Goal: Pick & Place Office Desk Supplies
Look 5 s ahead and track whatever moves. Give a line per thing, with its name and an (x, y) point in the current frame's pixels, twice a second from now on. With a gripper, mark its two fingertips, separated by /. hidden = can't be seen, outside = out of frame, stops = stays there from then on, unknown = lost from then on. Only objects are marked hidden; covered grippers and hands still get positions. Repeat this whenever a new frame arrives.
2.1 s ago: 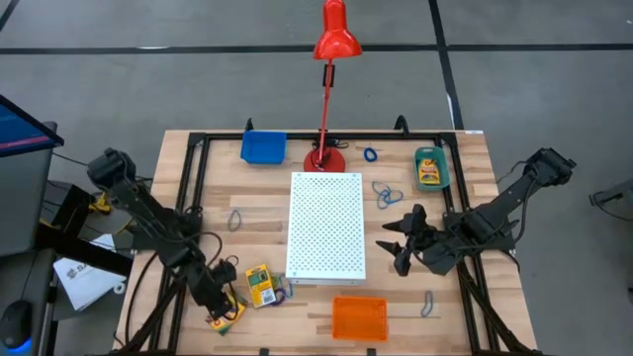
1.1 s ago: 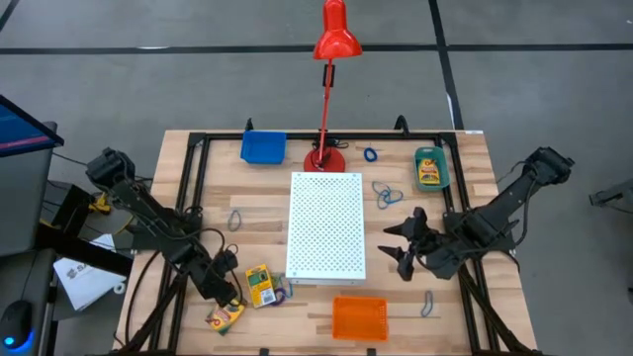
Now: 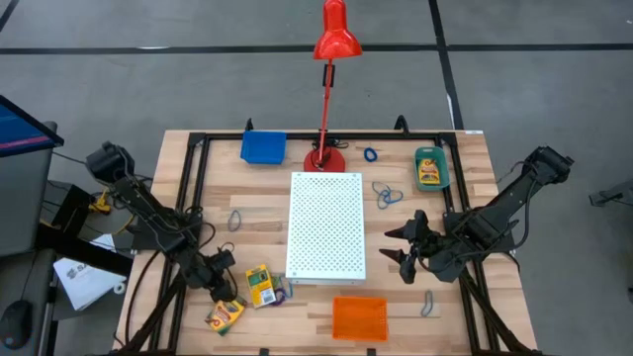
yellow crayon box: (226, 315) (226, 315) (226, 318) (228, 321) (243, 316) (263, 291) (287, 258) (300, 245) (306, 245) (312, 245) (327, 244)
robot's left gripper: (229, 292)/(233, 299) (228, 299)/(232, 306) (229, 301)/(230, 304) (233, 307)/(234, 308) (246, 303)/(245, 304) (256, 274)/(255, 275) (276, 242)/(276, 244) (301, 243)/(301, 245) (302, 243)/(302, 245) (304, 243)/(304, 245) (324, 243)/(324, 245)
robot's right gripper: (379, 250)/(385, 235) (379, 250)/(385, 235) (380, 250)/(385, 235) (379, 250)/(385, 235) (379, 250)/(384, 235) (373, 252)/(377, 235) (344, 248)/(348, 230) (331, 245)/(335, 226) (330, 256)/(332, 236) stops

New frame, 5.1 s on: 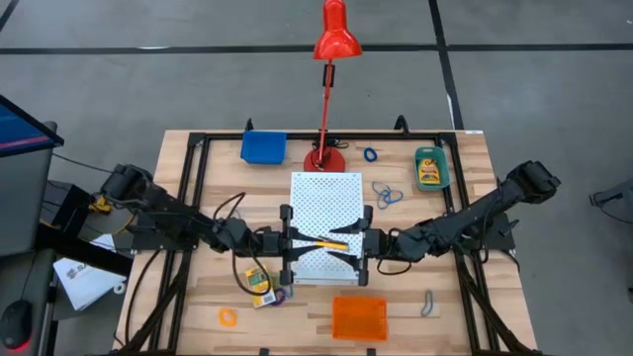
yellow crayon box: (330, 244) (330, 245) (330, 242) (342, 228) (372, 200) (402, 171) (421, 166) (429, 173) stops
robot's left gripper: (323, 243)/(323, 245) (323, 245)/(323, 247) (323, 245)/(323, 248) (316, 229)/(318, 238) (285, 233)/(287, 245) (278, 254)/(278, 266) stops
robot's right gripper: (328, 252)/(330, 232) (328, 248)/(330, 233) (329, 242)/(329, 240) (331, 238)/(331, 236) (368, 209)/(369, 207) (404, 172)/(406, 171) (421, 161)/(423, 161) (431, 164)/(433, 163) (432, 164)/(435, 163) (431, 162)/(440, 158) (426, 161)/(436, 157)

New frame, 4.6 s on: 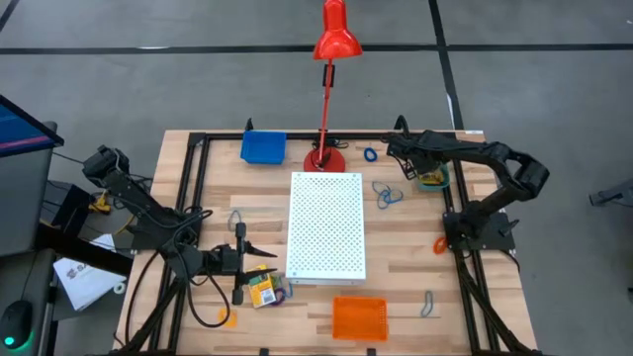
robot's left gripper: (278, 257)/(277, 268) (278, 257)/(277, 268) (277, 257)/(277, 268) (259, 238)/(262, 249) (249, 244)/(252, 258) (247, 254)/(247, 264) (252, 259)/(252, 268) (257, 269)/(257, 278) (262, 276)/(263, 285) (263, 279)/(263, 279) (264, 279)/(264, 279)
robot's right gripper: (430, 162)/(440, 157) (426, 161)/(436, 157) (412, 164)/(422, 160) (386, 192)/(394, 186) (378, 209)/(384, 201) (376, 218)/(382, 210) (374, 221)/(380, 212) (374, 223)/(379, 214) (376, 230)/(380, 220) (376, 230)/(380, 221) (375, 235)/(379, 226)

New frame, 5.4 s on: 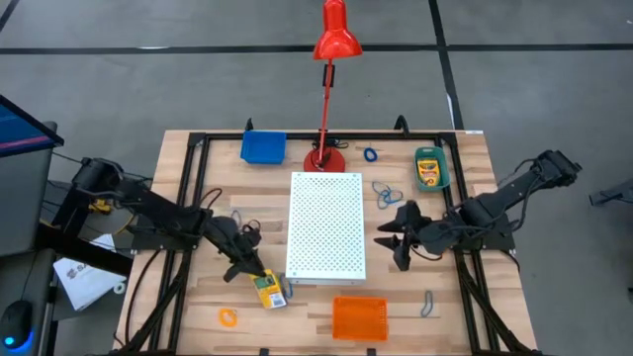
yellow crayon box with barcode: (268, 288) (256, 299) (294, 277) (327, 255) (340, 242) (344, 238) (349, 239) (354, 241) (355, 240) (358, 240) (378, 222)
robot's left gripper: (266, 276)/(266, 276) (252, 282)/(252, 282) (284, 265)/(284, 265) (318, 244)/(318, 244) (330, 235)/(330, 235) (334, 233)/(334, 233) (338, 234)/(338, 234) (338, 241)/(338, 241) (338, 241)/(338, 241) (337, 238)/(337, 240) (316, 229)/(318, 238)
robot's right gripper: (374, 241)/(377, 230) (371, 244)/(373, 233) (368, 244)/(369, 232) (358, 250)/(358, 236) (354, 250)/(357, 228) (353, 251)/(356, 228) (352, 252)/(355, 228) (350, 244)/(354, 222) (351, 243)/(354, 227) (357, 243)/(357, 239) (372, 238)/(372, 236)

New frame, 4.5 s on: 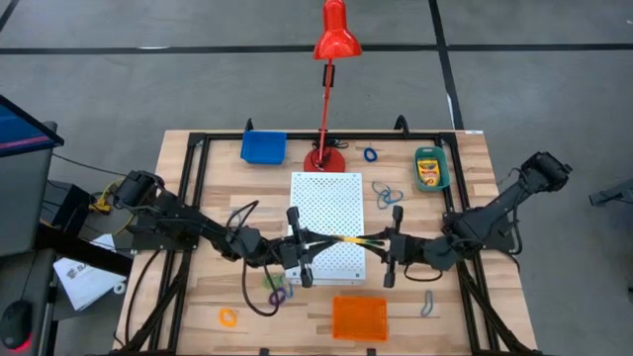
yellow crayon box with barcode: (358, 240) (378, 222) (396, 202) (406, 179) (417, 166) (432, 167) (433, 165) (435, 163) stops
robot's left gripper: (337, 238)/(337, 240) (316, 229)/(318, 238) (287, 250)/(287, 259) (282, 254)/(283, 263) stops
robot's right gripper: (357, 243)/(357, 239) (372, 238)/(372, 236) (389, 197)/(390, 195) (406, 172)/(408, 171) (418, 166)/(420, 165) (435, 172)/(436, 172) (434, 171)/(435, 171) (435, 167)/(438, 166) (429, 165)/(441, 163) (431, 164)/(441, 163) (441, 161)/(443, 161)

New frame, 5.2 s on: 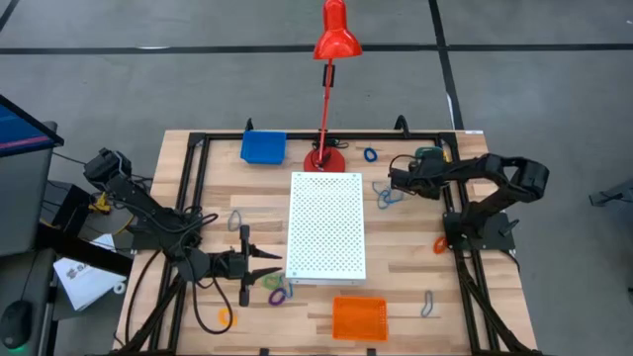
robot's right gripper: (445, 161)/(446, 161) (447, 163)/(447, 163) (441, 162)/(441, 162) (449, 162)/(449, 162) (442, 163)/(442, 163) (417, 161)/(417, 161) (389, 179)/(389, 179) (392, 182)/(400, 179) (392, 164)/(402, 163) (377, 155)/(386, 154) (373, 150)/(383, 149)

